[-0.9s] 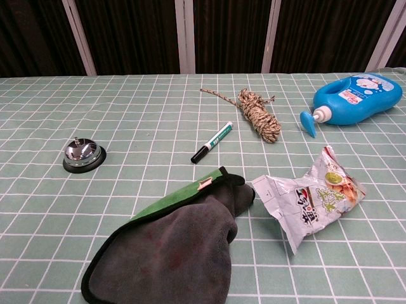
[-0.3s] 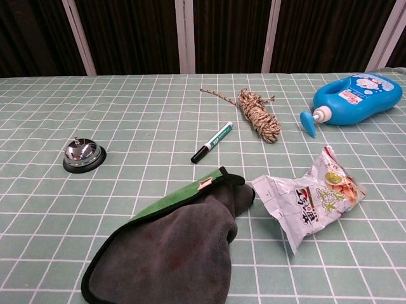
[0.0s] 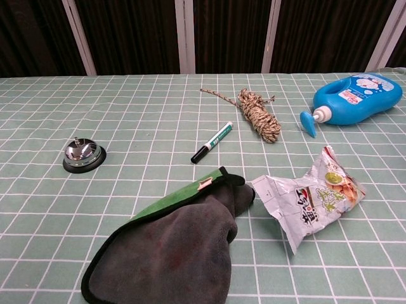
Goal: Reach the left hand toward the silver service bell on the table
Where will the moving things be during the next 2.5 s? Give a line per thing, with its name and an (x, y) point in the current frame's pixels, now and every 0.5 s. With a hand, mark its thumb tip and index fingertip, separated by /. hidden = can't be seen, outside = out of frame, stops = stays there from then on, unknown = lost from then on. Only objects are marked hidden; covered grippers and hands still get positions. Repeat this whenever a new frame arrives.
left robot hand: outside outside (0, 141)/(25, 96) (36, 160)/(71, 119) (47, 177)/(85, 136) (56, 160)/(90, 121)

